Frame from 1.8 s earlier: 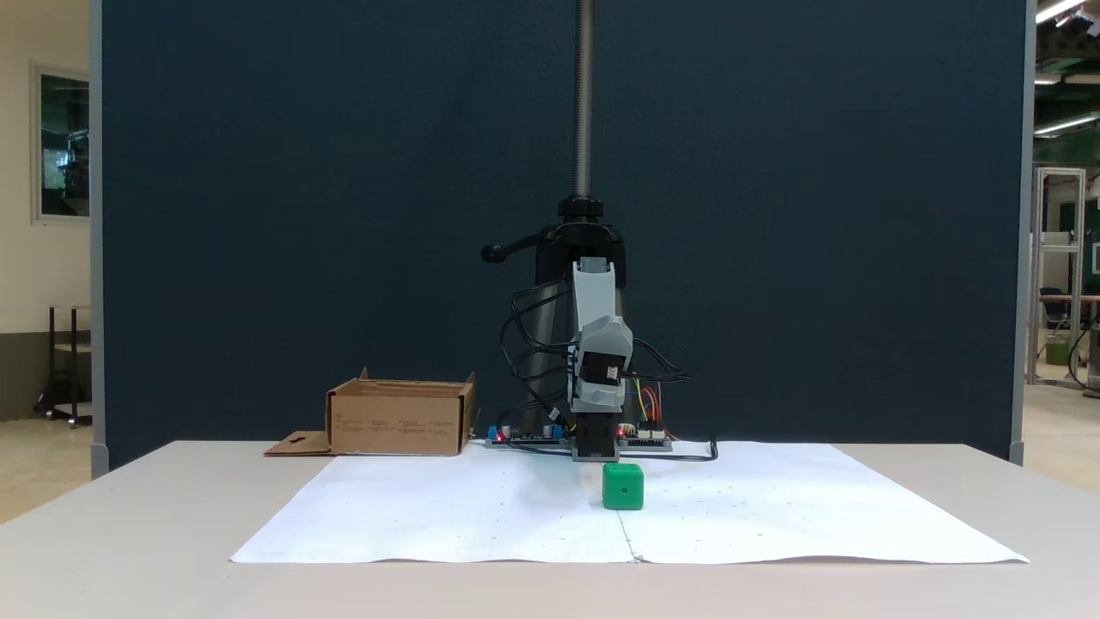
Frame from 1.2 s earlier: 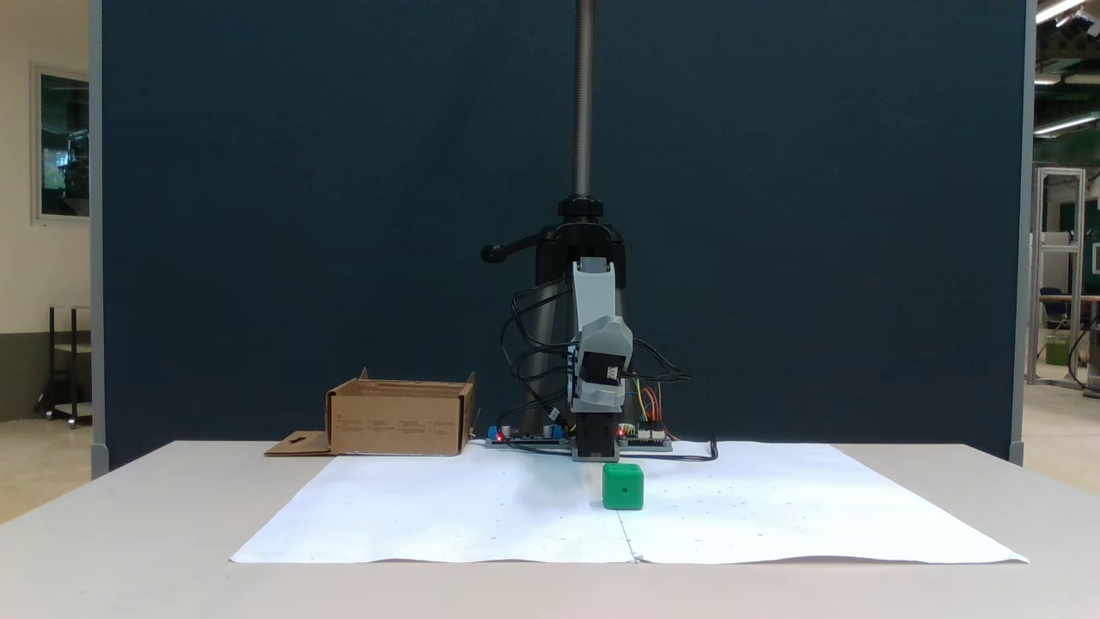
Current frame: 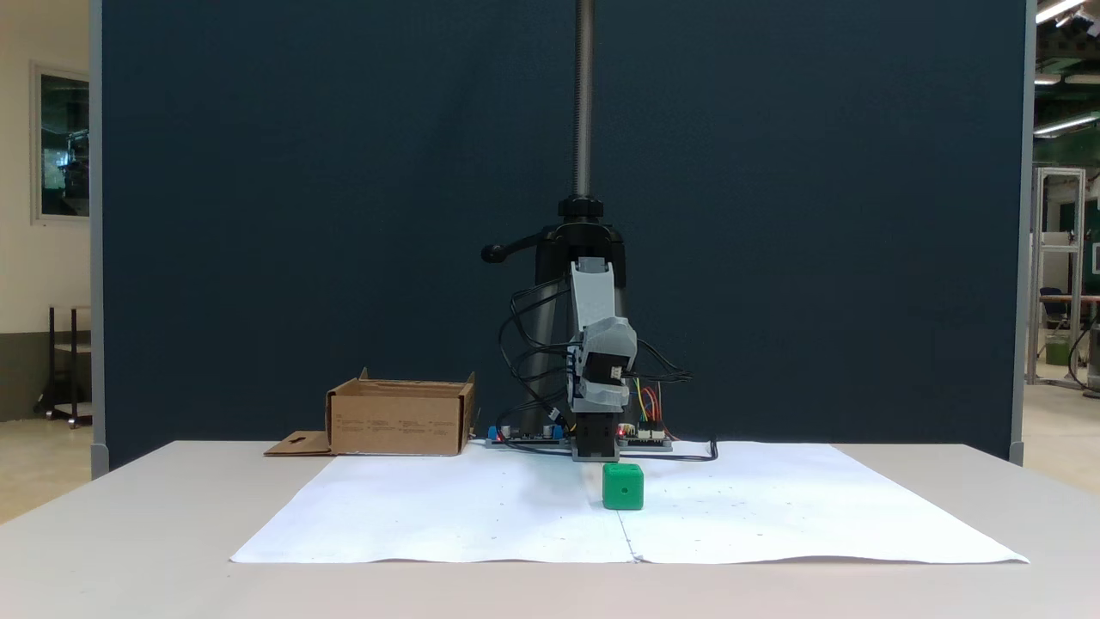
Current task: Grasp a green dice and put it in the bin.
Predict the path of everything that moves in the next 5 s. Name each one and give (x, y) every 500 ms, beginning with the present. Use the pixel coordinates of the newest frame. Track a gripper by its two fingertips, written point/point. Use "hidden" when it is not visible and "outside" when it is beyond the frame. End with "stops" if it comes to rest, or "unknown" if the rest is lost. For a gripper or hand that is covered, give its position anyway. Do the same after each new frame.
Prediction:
gripper: (620, 325)/(619, 377) (624, 349)/(621, 399) (618, 326)/(623, 370) (638, 381)/(635, 395) (634, 400)/(631, 404) (625, 421)/(627, 423) (617, 439)/(626, 436) (631, 459)/(637, 457) (637, 476)/(636, 468) (638, 486)/(637, 477) (629, 501)/(630, 490)

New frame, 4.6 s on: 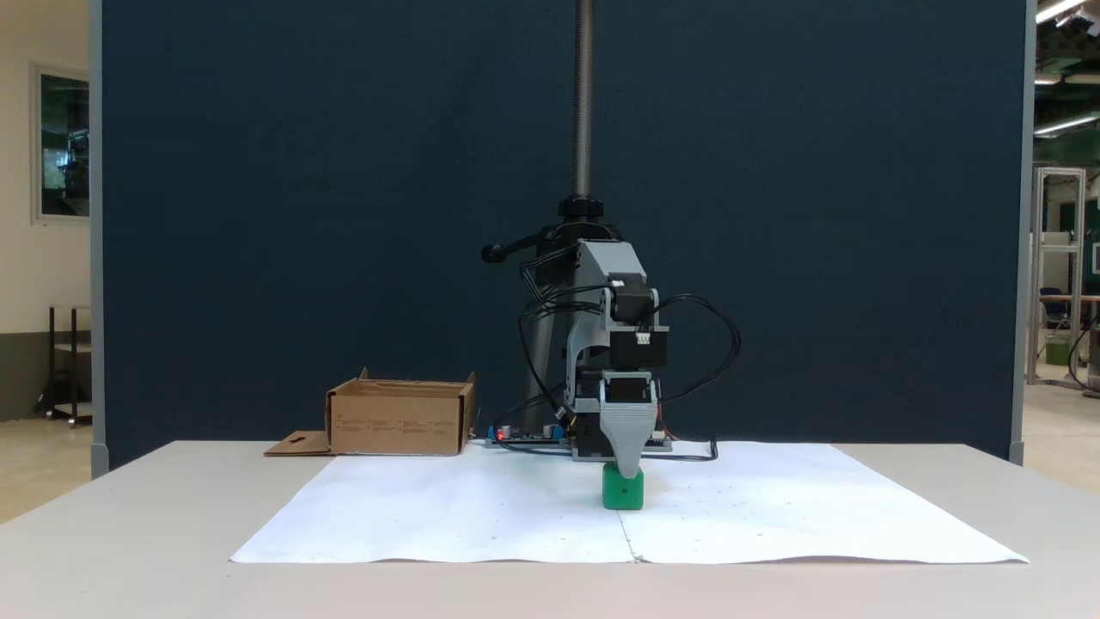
green dice: (624, 487) (624, 487) (624, 487) (616, 486) (587, 470) (468, 394) (411, 354) (407, 351) (407, 373) hidden hidden
gripper: (637, 487)/(636, 479) (628, 505)/(630, 493) (629, 517)/(631, 504) (630, 515)/(631, 508) (601, 500)/(607, 499) (433, 387)/(453, 407) (355, 324)/(371, 344) (383, 344)/(397, 359) (385, 364)/(402, 380) (380, 317)/(403, 345) (388, 258)/(416, 299)

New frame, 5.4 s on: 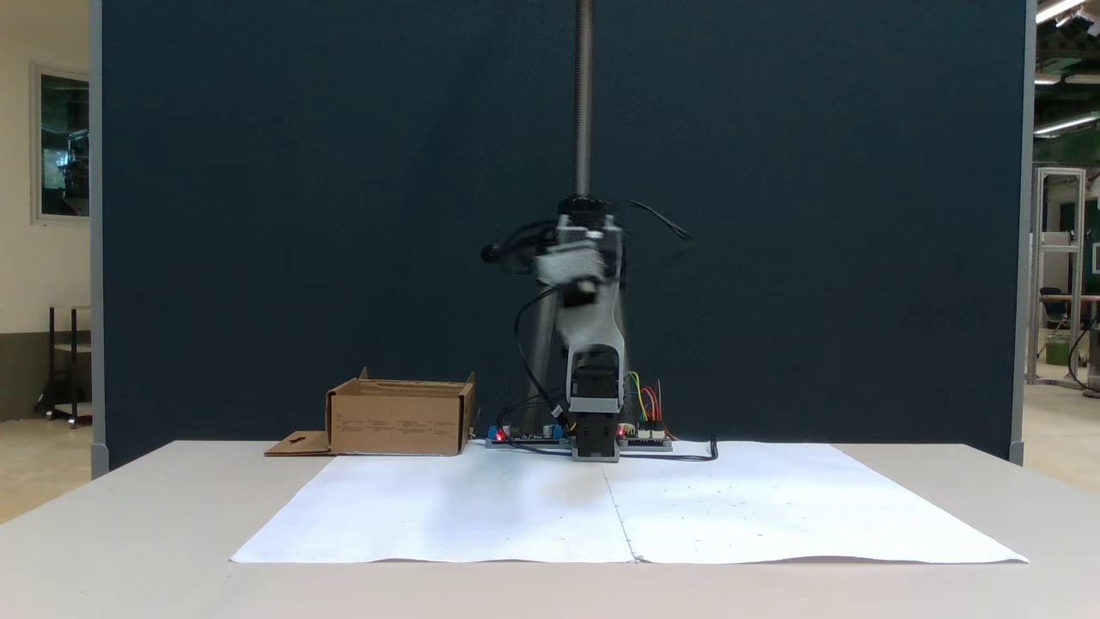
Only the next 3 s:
gripper: (553, 277)/(575, 326) (620, 414)/(619, 446) (615, 434)/(615, 471) (613, 366)/(616, 419) (610, 342)/(613, 398) stops

